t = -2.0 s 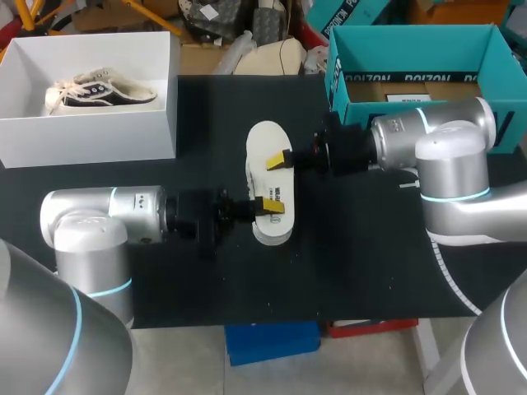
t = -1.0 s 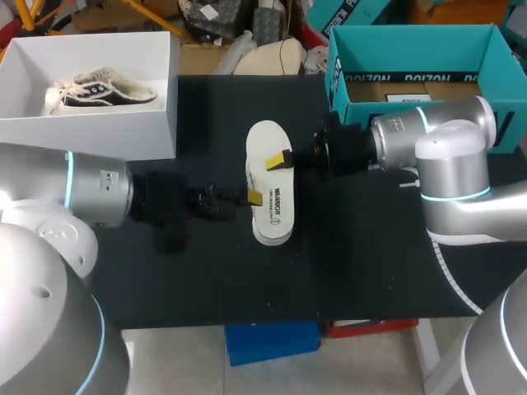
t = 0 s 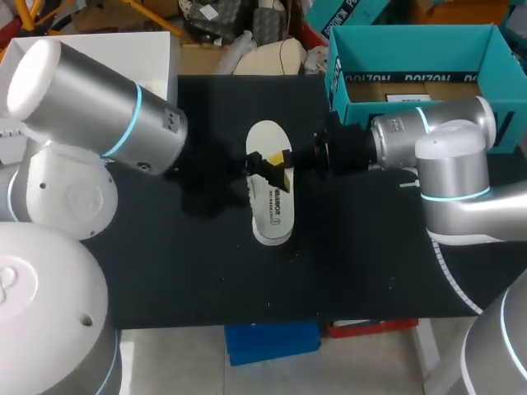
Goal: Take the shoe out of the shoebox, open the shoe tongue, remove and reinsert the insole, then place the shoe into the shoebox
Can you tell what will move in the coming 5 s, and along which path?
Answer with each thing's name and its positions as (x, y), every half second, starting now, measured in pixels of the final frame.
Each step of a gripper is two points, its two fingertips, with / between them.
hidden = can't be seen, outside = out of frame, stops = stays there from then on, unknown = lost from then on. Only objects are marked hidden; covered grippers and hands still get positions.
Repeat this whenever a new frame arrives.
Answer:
robot's left gripper: (288, 189)/(252, 203) (294, 192)/(249, 201) (299, 195)/(250, 200) (301, 175)/(252, 176) (295, 144)/(248, 144) (292, 119)/(248, 122) (295, 126)/(250, 129) (289, 159)/(241, 162) (287, 184)/(238, 188) (264, 187)/(220, 194) (250, 186)/(215, 200)

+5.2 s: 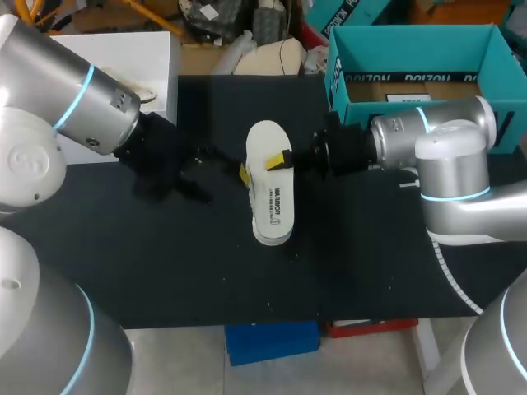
white insole with blue underside: (271, 179) (271, 179) (271, 179) (271, 179) (271, 179) (271, 178) (270, 181) (265, 187) (246, 203) (238, 217) (237, 226)
robot's left gripper: (247, 184)/(216, 200) (232, 177)/(211, 205) (227, 183)/(219, 215) (229, 185)/(236, 217) (250, 185)/(252, 202) (266, 177)/(267, 187) (274, 179)/(274, 181) (269, 190)/(268, 192) (247, 209)/(246, 211) (242, 210)/(241, 212) (239, 228)/(238, 230)
robot's right gripper: (265, 167)/(265, 168) (265, 167)/(265, 168) (265, 167)/(265, 168) (265, 167)/(265, 168) (265, 167)/(265, 168) (265, 167)/(265, 168) (265, 167)/(266, 168) (268, 162)/(274, 173) (277, 165)/(298, 179) (277, 168)/(304, 181) (290, 195)/(324, 203)

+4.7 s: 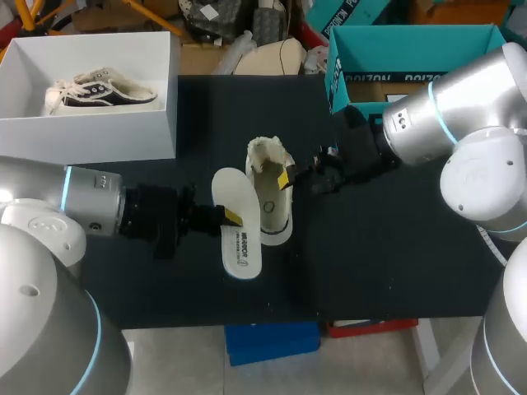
white insole with blue underside: (238, 222) (237, 229) (240, 239) (249, 239) (262, 226) (267, 215) (272, 207) (273, 204) (271, 204) (275, 201) (277, 200)
robot's left gripper: (241, 220)/(240, 223) (239, 228)/(238, 231) (243, 235)/(242, 238) (250, 240)/(249, 242) (266, 225)/(264, 227) (270, 214)/(268, 216) (277, 200)/(275, 202) (285, 192)/(276, 201) (286, 199)/(263, 218) (267, 208)/(265, 210) (272, 207)/(270, 208)
robot's right gripper: (280, 183)/(308, 191) (302, 204)/(337, 213) (322, 214)/(359, 224) stops

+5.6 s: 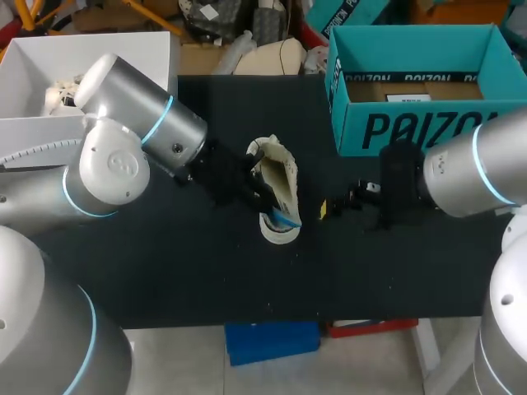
robot's left gripper: (281, 208)/(279, 210) (282, 218)/(280, 220) (277, 219)/(276, 221) (278, 209)/(277, 211) (286, 215)/(285, 218) (280, 213)/(279, 216) (278, 210)/(277, 212) (274, 202)/(273, 204) (271, 203)/(270, 205) stops

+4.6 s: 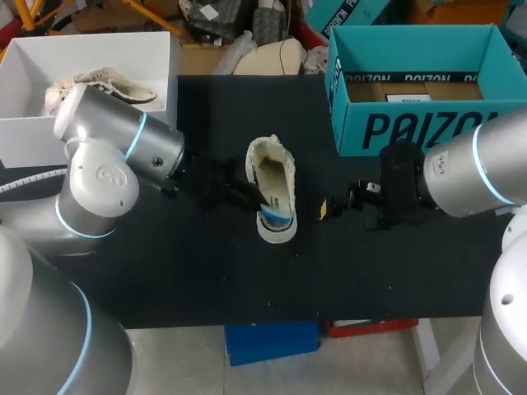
robot's left gripper: (269, 204)/(267, 206) (269, 202)/(267, 204) (272, 201)/(270, 203) (272, 208)/(271, 210) (280, 209)/(276, 212) (281, 184)/(263, 194) (269, 205)/(269, 206) (270, 214)/(270, 214) (279, 214)/(279, 214) (265, 171)/(265, 171) (239, 130)/(239, 130)

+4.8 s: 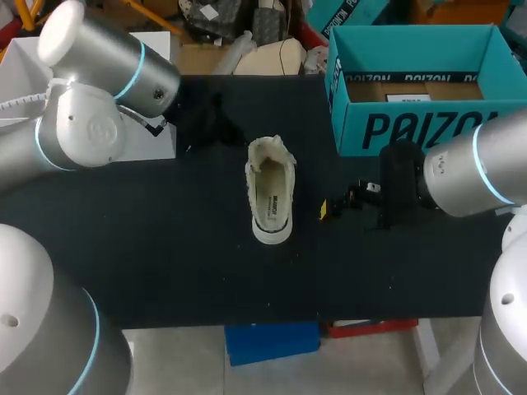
robot's left gripper: (247, 142)/(247, 142) (236, 129)/(236, 129) (245, 127)/(245, 127) (274, 123)/(274, 123) (275, 149)/(275, 149) (283, 168)/(283, 168) (278, 143)/(278, 143) (263, 160)/(263, 160) (275, 170)/(275, 170) (243, 156)/(232, 165) (250, 136)/(219, 165)

